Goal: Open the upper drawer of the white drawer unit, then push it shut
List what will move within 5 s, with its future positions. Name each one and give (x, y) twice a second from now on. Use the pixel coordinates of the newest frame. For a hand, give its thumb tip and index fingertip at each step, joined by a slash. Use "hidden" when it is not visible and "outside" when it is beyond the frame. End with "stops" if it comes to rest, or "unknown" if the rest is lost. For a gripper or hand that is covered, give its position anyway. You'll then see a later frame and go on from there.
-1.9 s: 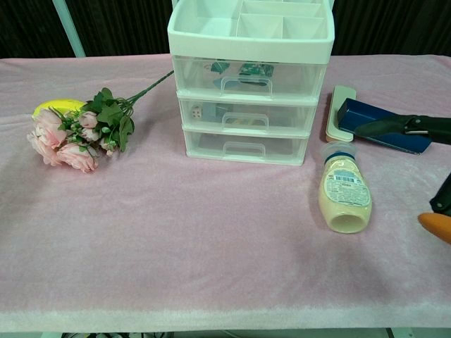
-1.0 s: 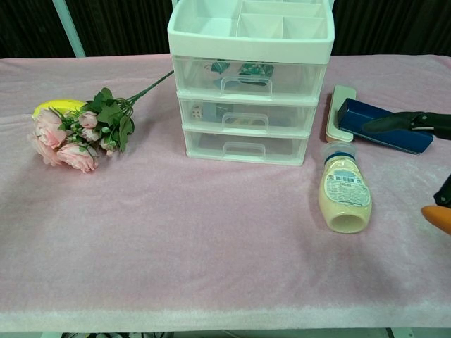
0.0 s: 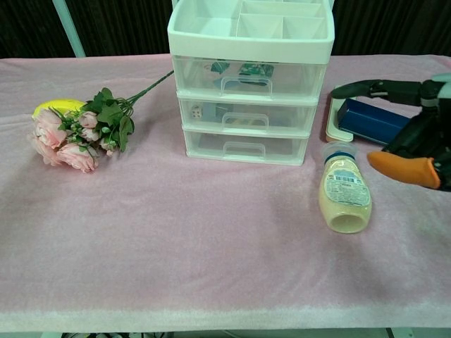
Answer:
clear upper drawer: (249, 70) (249, 70) (249, 70) (249, 70) (249, 70) (246, 70) (241, 77) (239, 80) stops
green toy tank: (256, 73) (256, 73) (256, 73) (256, 73) (256, 73) (253, 73) (250, 79) (249, 82) stops
robot hand with orange thumb: (368, 157)/(332, 94) (288, 131)/(277, 87) (233, 114)/(239, 84) (222, 107)/(231, 87) (218, 104)/(226, 89) (213, 102)/(218, 90) (207, 111)/(207, 99) (205, 124)/(212, 103) (218, 108)/(221, 73) (249, 91)/(242, 53) (267, 96)/(254, 73)

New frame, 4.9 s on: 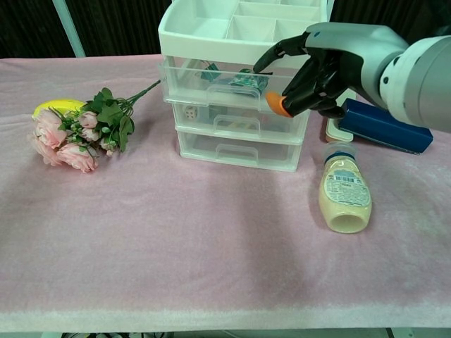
clear upper drawer: (239, 80) (237, 85) (233, 95) stops
green toy tank: (249, 82) (248, 87) (245, 97) stops
robot hand with orange thumb: (267, 96)/(254, 70) (266, 99)/(251, 83) (257, 104)/(242, 91) (254, 114)/(236, 103) (255, 104)/(238, 88) (274, 68)/(264, 33) (288, 52)/(264, 6) (288, 67)/(239, 27) (285, 80)/(236, 50) (285, 89)/(238, 62) (267, 93)/(222, 67)

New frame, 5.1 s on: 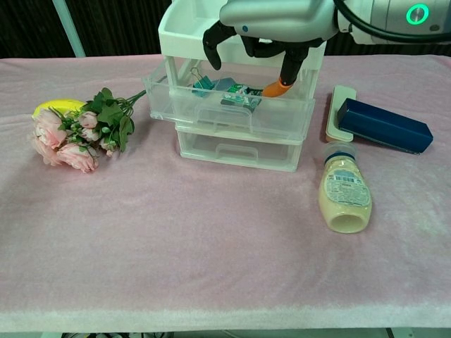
green toy tank: (242, 98) (242, 98) (242, 98) (242, 98) (242, 98) (252, 102) (245, 91) (251, 67) (315, 17) (384, 35) (432, 96)
robot hand with orange thumb: (262, 94)/(218, 68) (264, 98)/(211, 74) (266, 97)/(211, 77) (268, 99)/(211, 83) (268, 100)/(220, 88) (273, 102)/(237, 94) (266, 92)/(230, 82) (273, 71)/(234, 58) (338, 23)/(296, 15) (409, 41)/(366, 29) (446, 103)/(418, 87)

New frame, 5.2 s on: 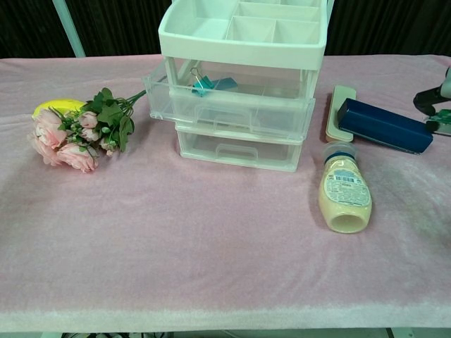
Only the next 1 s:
green toy tank: (445, 123) (446, 155) (443, 158)
robot hand with orange thumb: (450, 130)/(433, 115) (450, 159)/(435, 144) (450, 176)/(398, 121)

